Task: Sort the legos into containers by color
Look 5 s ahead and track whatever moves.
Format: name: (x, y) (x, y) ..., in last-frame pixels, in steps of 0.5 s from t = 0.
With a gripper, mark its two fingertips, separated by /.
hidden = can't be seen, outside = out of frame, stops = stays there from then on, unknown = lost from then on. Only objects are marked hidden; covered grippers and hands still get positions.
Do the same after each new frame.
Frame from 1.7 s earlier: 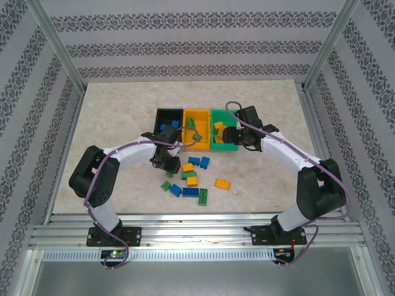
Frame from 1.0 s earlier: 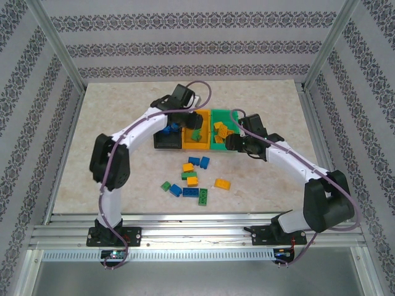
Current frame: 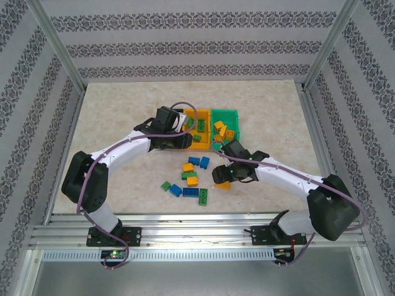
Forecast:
long yellow brick: (222, 184) (222, 184) (222, 184) (225, 181) (231, 147) (226, 135) (224, 140) stops
robot's left gripper: (180, 138)/(189, 140) (174, 137)/(183, 139) (173, 138)/(182, 140) (172, 138)/(181, 140) (172, 141)/(181, 142) (164, 141)/(174, 141) (166, 150)/(175, 150) (173, 178)/(181, 179) (167, 198)/(179, 199) (170, 193)/(182, 193) (170, 190)/(181, 188)
robot's right gripper: (217, 177)/(229, 175) (218, 185)/(230, 179) (218, 186)/(226, 181) (222, 180)/(227, 177) (227, 146)/(232, 147) (219, 121)/(230, 123) (221, 132)/(232, 134) (218, 133)/(229, 134) (219, 137)/(230, 138) stops

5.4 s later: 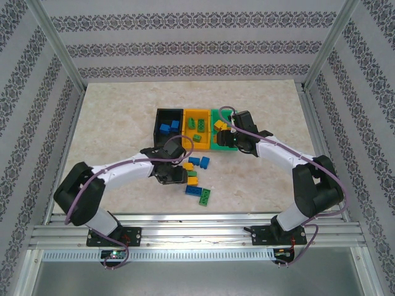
small blue brick: (204, 162) (204, 162) (204, 162) (204, 162) (204, 162) (204, 162) (207, 164) hidden hidden (173, 126) (173, 133)
robot's left gripper: (175, 181)/(183, 180) (167, 148)/(175, 147) (164, 123)/(174, 121) (160, 126)/(172, 125) (158, 130)/(170, 129) (159, 132)/(170, 132) (160, 134)/(171, 134) (159, 135)/(171, 135) (157, 138)/(168, 137) (153, 140)/(165, 139) (163, 143)/(173, 142)
robot's right gripper: (220, 138)/(231, 138) (220, 140)/(232, 140) (219, 142)/(230, 142) (206, 157)/(217, 156) (203, 160)/(214, 161) (198, 159)/(209, 159) (201, 161)/(212, 161) (205, 164)/(212, 164) (199, 153)/(206, 153) (168, 121)/(177, 120) (186, 131)/(196, 131)

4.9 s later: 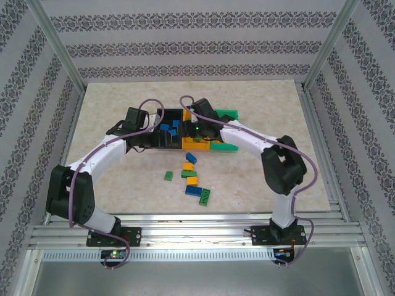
small blue brick: (191, 158) (191, 158) (191, 158) hidden hidden hidden hidden hidden (166, 126) stops
robot's left gripper: (160, 142)/(170, 140) (183, 149)/(193, 153) (186, 152)/(196, 159) (184, 154)/(195, 161) (186, 155)/(194, 161) (184, 140)/(192, 145) (161, 121)/(172, 123) (159, 125)/(175, 127) (154, 143)/(169, 144) stops
robot's right gripper: (181, 130)/(191, 130) (207, 137)/(217, 138) (219, 138)/(229, 140) (221, 138)/(232, 140) (221, 138)/(232, 140) (221, 137)/(231, 139) (213, 141)/(223, 143) (189, 164)/(200, 161) (184, 175)/(197, 169) (184, 178)/(197, 172) (185, 176)/(192, 173)

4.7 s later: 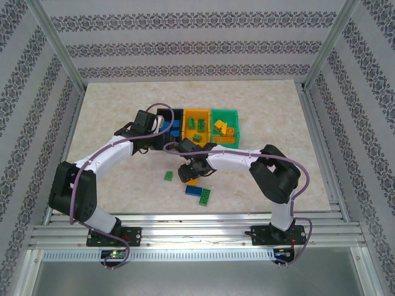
small green brick: (169, 176) (169, 176) (169, 176) (169, 176) (169, 176) hidden hidden hidden (194, 137) stops
robot's left gripper: (155, 141)/(171, 142) (155, 142)/(171, 143) (155, 142)/(171, 143) (156, 150)/(170, 151) (161, 161)/(174, 162) (165, 176)/(175, 179) (168, 173)/(173, 174) (178, 144)/(183, 146) (186, 126)/(196, 129) (181, 134)/(191, 135) (171, 139)/(181, 139)
robot's right gripper: (185, 177)/(195, 173) (186, 175)/(191, 172) (184, 165)/(189, 163) (198, 127)/(203, 127) (194, 122)/(205, 121) (203, 134)/(214, 133) (205, 133)/(217, 132) (212, 139)/(224, 138) (221, 144)/(233, 144) (209, 166)/(221, 162) (198, 187)/(207, 179)

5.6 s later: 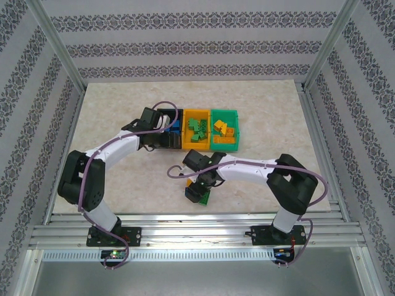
long blue brick: hidden hidden (186, 162) (174, 140) (165, 125) stops
long green brick: (204, 197) (204, 197) (204, 197) (204, 197) (204, 197) (204, 197) (204, 197) (204, 197) (204, 197) (203, 197) (211, 184)
small yellow brick: (192, 183) (191, 180) (190, 176) (189, 175) (189, 175) (189, 175) (189, 175) (189, 175) (189, 175) hidden (189, 175)
robot's left gripper: (166, 142)/(176, 142) (161, 145)/(171, 144) (154, 146)/(165, 144) (144, 148)/(155, 145) (145, 148)/(155, 145) (155, 152)/(164, 150) (164, 156)/(173, 155) (166, 154)/(175, 152) (167, 154)/(176, 153) (167, 154)/(176, 153) (168, 151)/(177, 149)
robot's right gripper: (192, 197)/(201, 187) (191, 195)/(195, 189) (185, 178)/(190, 174) (171, 145)/(177, 143) (164, 122)/(174, 121) (186, 141)/(197, 139) (199, 172)/(211, 169) (199, 190)/(213, 188) (198, 196)/(212, 193) (196, 197)/(204, 195) (205, 186)/(213, 185)

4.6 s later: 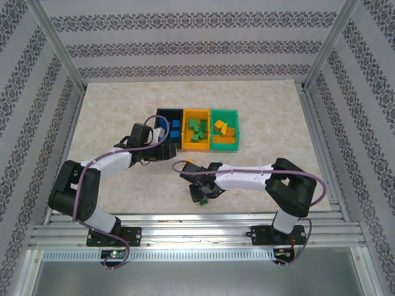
long green brick: (202, 197) (213, 181) hidden hidden hidden hidden (192, 130) stops
robot's left gripper: (167, 154)/(176, 153) (168, 149)/(177, 148) (166, 147)/(175, 146) (165, 148)/(174, 147) (162, 147)/(172, 145) (162, 147)/(172, 145) (162, 147)/(172, 145) (166, 150)/(176, 150) (174, 162)/(183, 162) (176, 162)/(186, 162) (171, 164)/(180, 162)
robot's right gripper: (197, 197)/(205, 195) (208, 180)/(216, 179) (220, 156)/(228, 156) (226, 134)/(234, 134) (207, 114)/(214, 114) (193, 112)/(200, 112) (185, 122)/(194, 122) (195, 132)/(204, 132) (198, 151)/(207, 149) (185, 177)/(196, 173) (185, 180)/(196, 176)

